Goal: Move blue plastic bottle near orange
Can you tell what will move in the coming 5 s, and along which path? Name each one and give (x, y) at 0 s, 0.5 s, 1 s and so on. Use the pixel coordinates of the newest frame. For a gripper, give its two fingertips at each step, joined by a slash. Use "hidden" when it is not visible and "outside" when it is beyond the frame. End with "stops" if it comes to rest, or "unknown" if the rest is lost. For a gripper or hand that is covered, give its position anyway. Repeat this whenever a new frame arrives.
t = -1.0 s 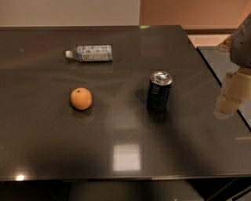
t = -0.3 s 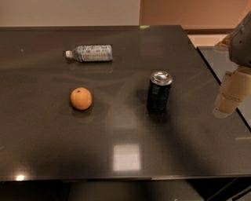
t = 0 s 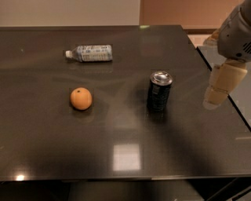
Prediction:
robot gripper: (209, 106)/(205, 43) (186, 91)/(182, 36) (164, 78)/(160, 30) (143, 71)/(142, 28) (127, 67)/(128, 27) (118, 64)/(120, 28) (113, 62)/(117, 29) (108, 62)/(113, 31) (104, 62)/(110, 33) (99, 64)/(105, 36) (94, 66)/(100, 39)

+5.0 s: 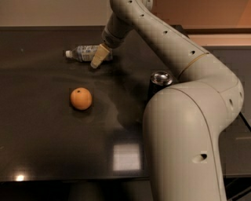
blue plastic bottle: (91, 53) (91, 53) (89, 54) (87, 54) (85, 55) (86, 59) (89, 67) (92, 74) (95, 81) stops
robot gripper: (94, 66)/(100, 39) (94, 64)/(99, 41) (94, 63)/(98, 43) (95, 61)/(98, 46) (95, 60)/(97, 48) (98, 63)/(99, 51) (104, 69)/(104, 56) (108, 76)/(107, 62) (113, 84)/(111, 69) (112, 83)/(111, 69) (113, 88)/(113, 64)

